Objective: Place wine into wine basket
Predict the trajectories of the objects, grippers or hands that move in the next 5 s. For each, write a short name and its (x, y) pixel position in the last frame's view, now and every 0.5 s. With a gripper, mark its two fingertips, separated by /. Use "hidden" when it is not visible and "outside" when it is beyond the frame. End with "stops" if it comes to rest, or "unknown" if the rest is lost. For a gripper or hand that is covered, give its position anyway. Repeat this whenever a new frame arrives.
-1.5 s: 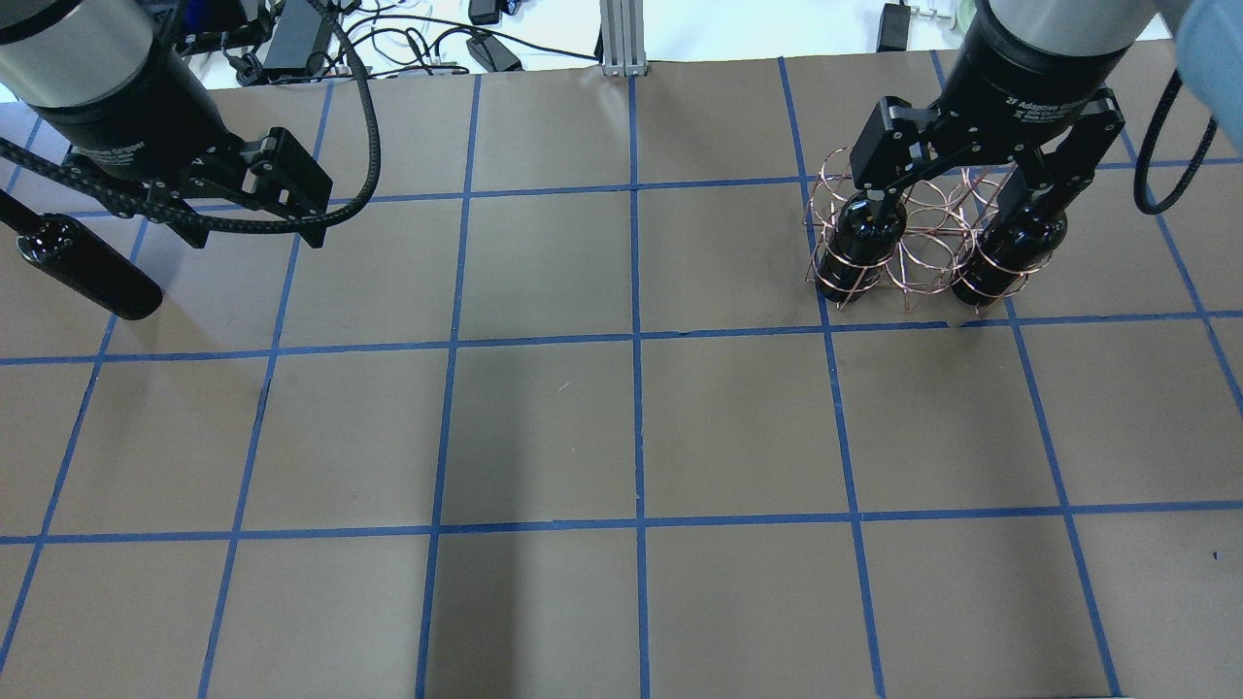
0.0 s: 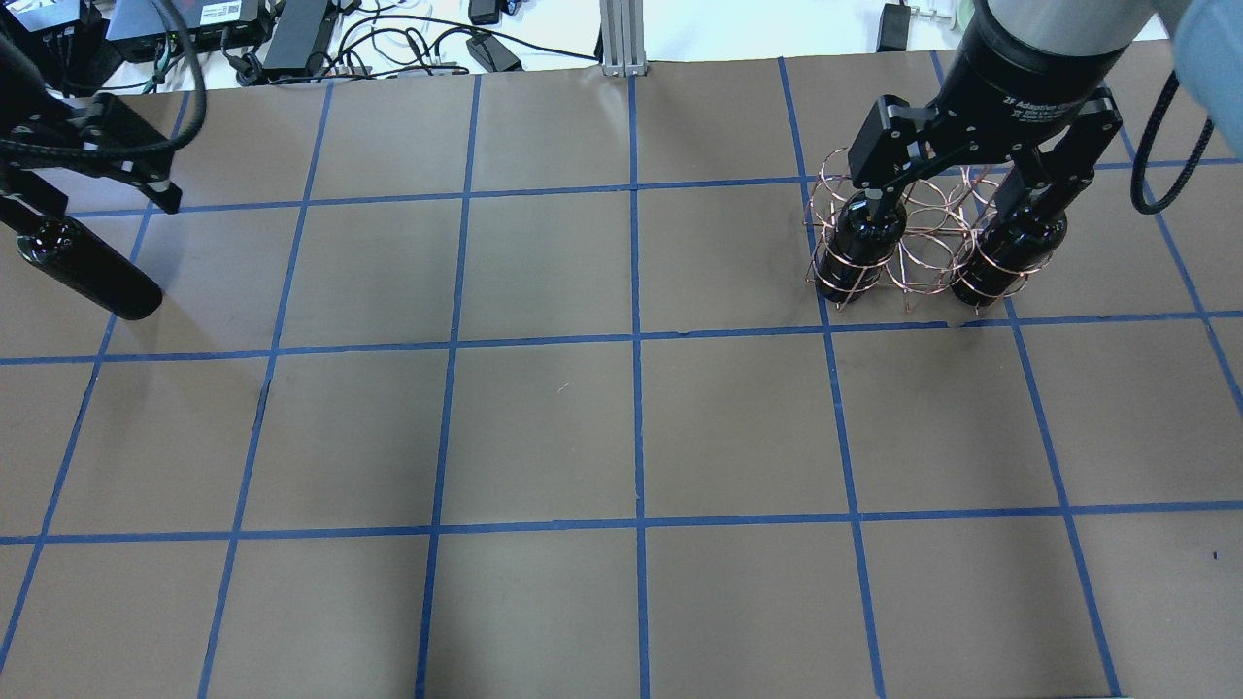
dark wine bottle: (82, 260) (82, 260) (82, 260) (82, 260) (82, 260) (82, 260) (82, 260) (82, 260) (80, 255) (138, 220) (229, 229)
robot's left gripper: (31, 202)/(137, 198) outside/(17, 188) outside outside outside/(10, 192) outside/(30, 197) outside/(37, 204) (3, 206)/(26, 204) (2, 191)/(27, 190) (57, 150)/(84, 148) (161, 159)/(190, 153)

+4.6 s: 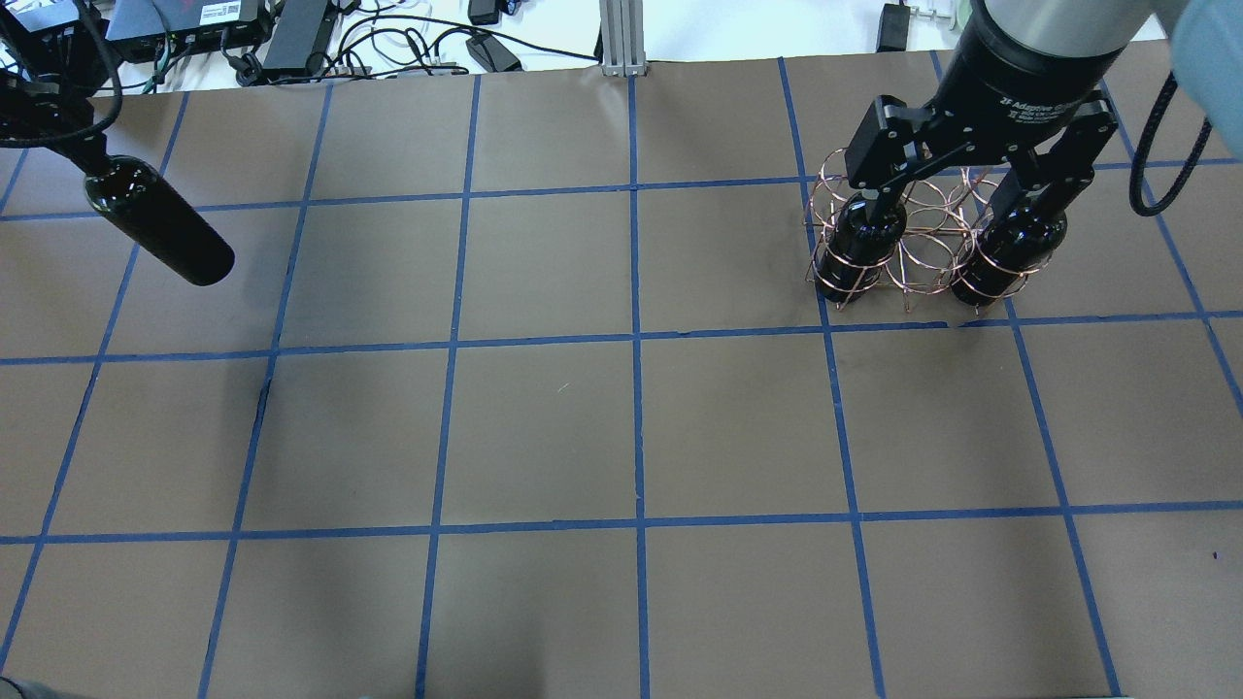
dark wine bottle: (152, 212) (251, 236) (351, 266) (451, 297) (493, 313) (504, 336) (509, 344) (512, 369) (512, 388) (506, 379) (505, 377)
robot's left gripper: (76, 147)/(104, 143) (189, 168)/(218, 160) (323, 212)/(354, 205) (411, 237)/(441, 232) (457, 257)/(486, 253) (471, 283)/(500, 279) (476, 290)/(505, 287) (473, 310)/(507, 307) (443, 305)/(521, 296) (377, 245)/(475, 228) (258, 188)/(359, 171)
robot's right gripper: (876, 212)/(993, 210) (877, 212)/(994, 211) (876, 212)/(993, 211) (878, 214)/(995, 212) (876, 214)/(994, 212) (876, 214)/(994, 213) (876, 214)/(994, 213) (876, 215)/(994, 213) (874, 214)/(991, 212) (865, 209)/(982, 210) (772, 194)/(884, 203)

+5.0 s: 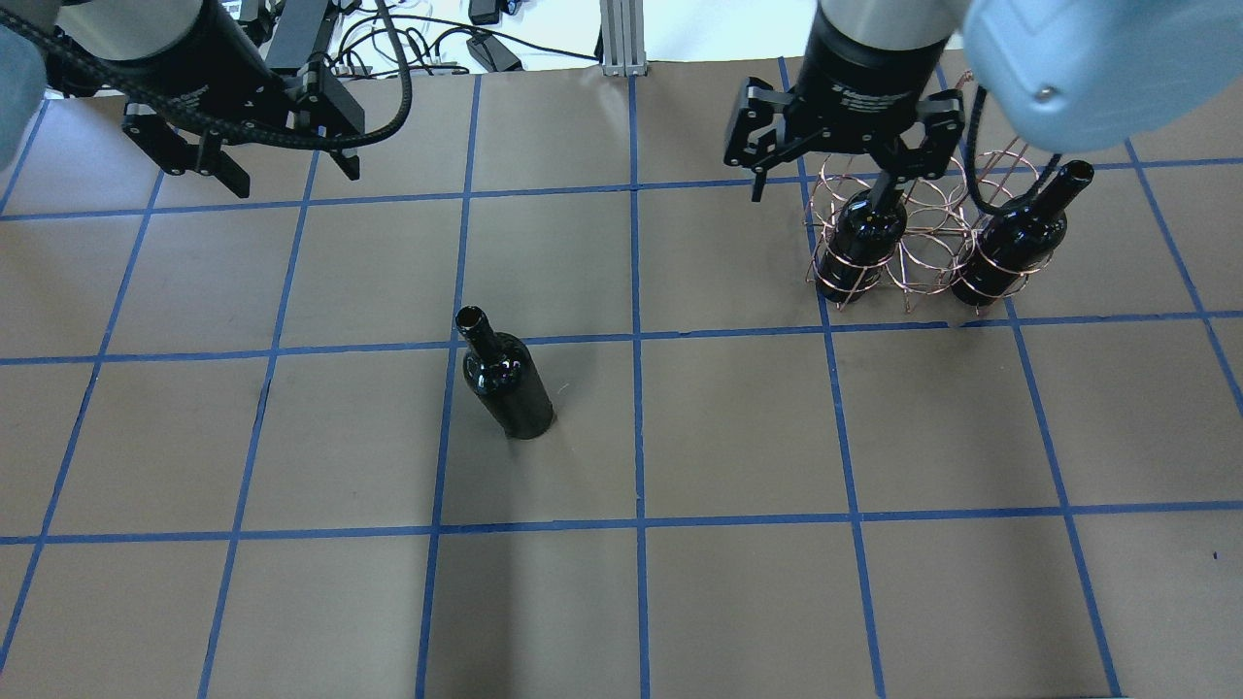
dark wine bottle: (505, 377) (510, 380) (511, 381) (511, 381) (511, 381) (511, 381) (511, 381) (511, 381) (511, 381) (512, 382) (620, 340)
robot's left gripper: (255, 187)/(356, 170) (235, 185)/(337, 169) (268, 204)/(370, 192) (262, 206)/(366, 199) (222, 201)/(330, 196) (142, 192)/(253, 191) (44, 206)/(159, 199) (22, 213)/(136, 203) (24, 214)/(138, 205) (32, 216)/(145, 205) (41, 217)/(152, 206)
robot's right gripper: (763, 194)/(874, 203) (608, 211)/(715, 232) (511, 274)/(612, 298) (483, 291)/(581, 312) (477, 290)/(573, 312) (458, 301)/(549, 323) (461, 314)/(546, 331) (466, 329)/(548, 342) (468, 344)/(536, 354) (488, 350)/(518, 354) (493, 336)/(523, 340)

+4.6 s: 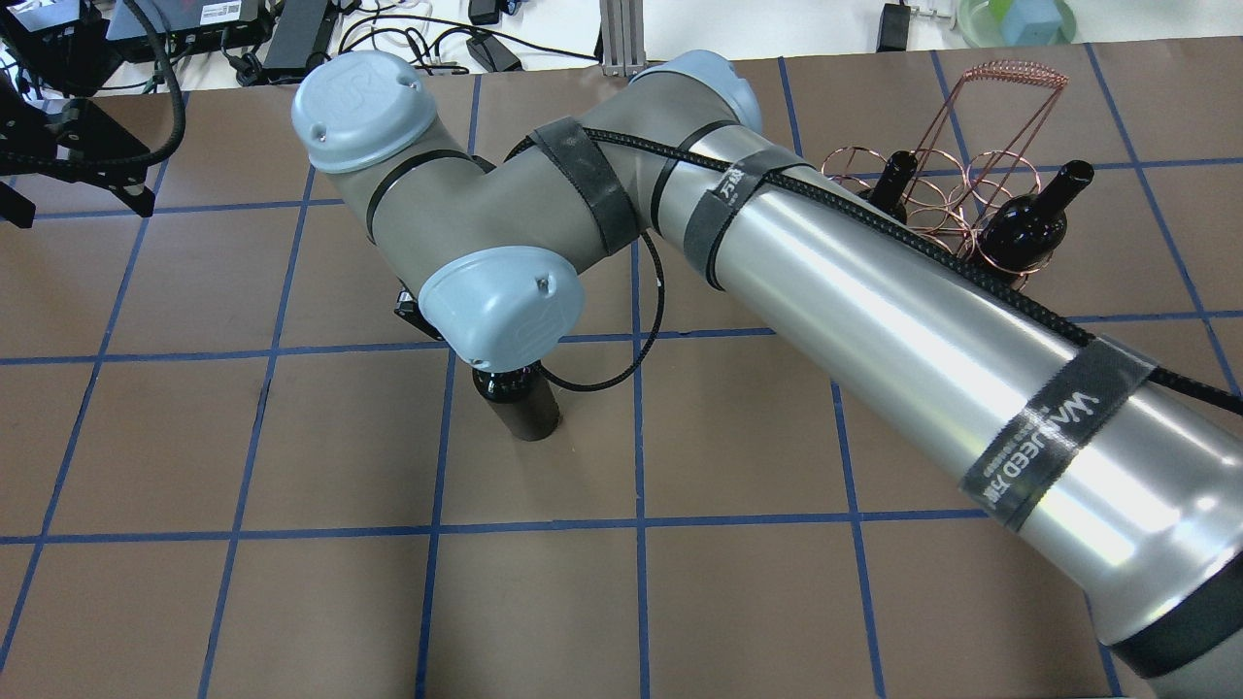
dark wine bottle: (513, 382) (650, 329) (787, 275) (924, 221) (951, 198) (969, 177) (983, 161) (974, 174) (964, 190) (953, 210) (943, 230)
robot's left gripper: (36, 216)/(148, 206) (42, 215)/(153, 205) (100, 209)/(209, 202) (235, 210)/(340, 212) (281, 216)/(383, 223) (278, 181)/(380, 188) (277, 179)/(378, 184) (277, 182)/(378, 187) (275, 183)/(377, 188) (274, 182)/(375, 187) (258, 180)/(359, 183)
robot's right gripper: (488, 350)/(518, 354) (507, 324)/(538, 327) (700, 226)/(736, 227) (928, 156)/(968, 154) (1035, 130)/(1077, 125) (1032, 85)/(1071, 79) (1005, 88)/(1041, 83) (994, 101)/(1029, 97) (983, 120)/(1017, 115) (962, 151)/(993, 146) (955, 164)/(988, 159)

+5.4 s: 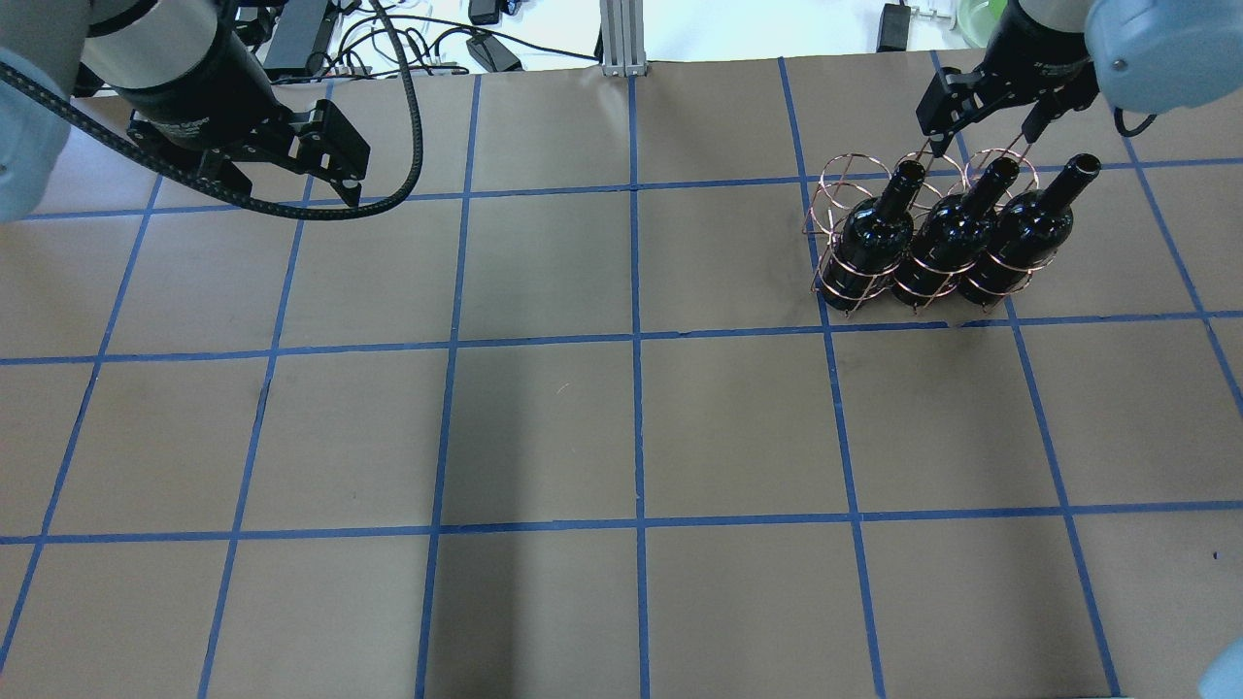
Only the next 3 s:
robot's right gripper: (947, 145)/(1033, 131) (963, 135)/(1070, 118) (849, 158)/(964, 140) (803, 174)/(918, 156) (847, 164)/(969, 158) (869, 179)/(992, 175) (870, 181)/(993, 176)

